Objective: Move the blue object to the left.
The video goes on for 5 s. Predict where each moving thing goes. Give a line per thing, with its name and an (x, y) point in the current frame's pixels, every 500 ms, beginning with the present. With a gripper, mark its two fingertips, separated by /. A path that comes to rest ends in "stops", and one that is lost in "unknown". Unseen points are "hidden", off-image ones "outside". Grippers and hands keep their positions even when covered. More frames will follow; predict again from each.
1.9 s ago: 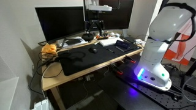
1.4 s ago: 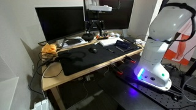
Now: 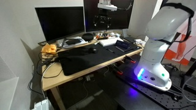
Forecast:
gripper: (106, 30)/(96, 29) (106, 30)/(97, 29) (106, 30)/(97, 29) (109, 28)/(100, 26) (113, 27)/(105, 25) (119, 27)/(111, 26) (124, 30)/(116, 30) (124, 30)/(116, 30) (124, 31)/(117, 32) (125, 34)/(118, 35) (125, 38)/(119, 40)

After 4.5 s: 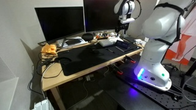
dark blue box: (123, 45) (123, 45) (123, 45) (123, 45) (123, 45) (122, 44) (121, 44) (119, 42) (115, 42) stops
gripper: (125, 34)/(118, 36) (125, 38)/(119, 40) (125, 41)/(119, 43) (123, 42)/(117, 44) (121, 44)/(117, 45) (120, 43)/(117, 45) (120, 40)/(116, 42) (119, 37)/(115, 39) (118, 35)/(113, 37) (117, 35)/(112, 37) (117, 37)/(112, 38)

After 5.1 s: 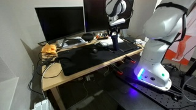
dark blue box: (115, 43) (115, 42) (115, 42) (114, 38) (112, 36) (109, 37) (107, 37) (105, 38) (100, 40) (94, 42) (90, 45)
gripper: (117, 37)/(112, 39) (116, 37)/(112, 38) (116, 37)/(112, 37) (116, 33)/(112, 33) (115, 31)/(111, 32) (110, 31)/(105, 32) (109, 32)/(104, 32) (107, 33)/(103, 33) (102, 36)/(97, 36) (96, 37)/(92, 37) (92, 41)/(87, 41)

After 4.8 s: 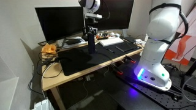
dark blue box: (91, 43) (89, 47) (86, 49) (84, 51) (85, 51) (88, 49) (86, 53) (83, 57) (82, 57) (80, 59) (79, 60)
gripper: (93, 39)/(89, 39) (91, 43)/(86, 43) (88, 46)/(83, 46) (86, 47)/(81, 47) (87, 47)/(82, 47) (90, 45)/(84, 45) (87, 51)/(82, 52) (84, 54)/(79, 54) (82, 53)/(78, 53) (82, 50)/(74, 50) (83, 47)/(73, 47)

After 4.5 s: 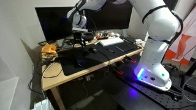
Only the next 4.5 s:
gripper: (82, 50)/(74, 50) (82, 48)/(73, 47) (88, 48)/(78, 47) (94, 48)/(84, 48) (98, 47)/(89, 47) (99, 44)/(89, 42) (98, 40)/(89, 36) (99, 37)/(91, 32) (108, 38)/(99, 36) (117, 36)/(108, 37)

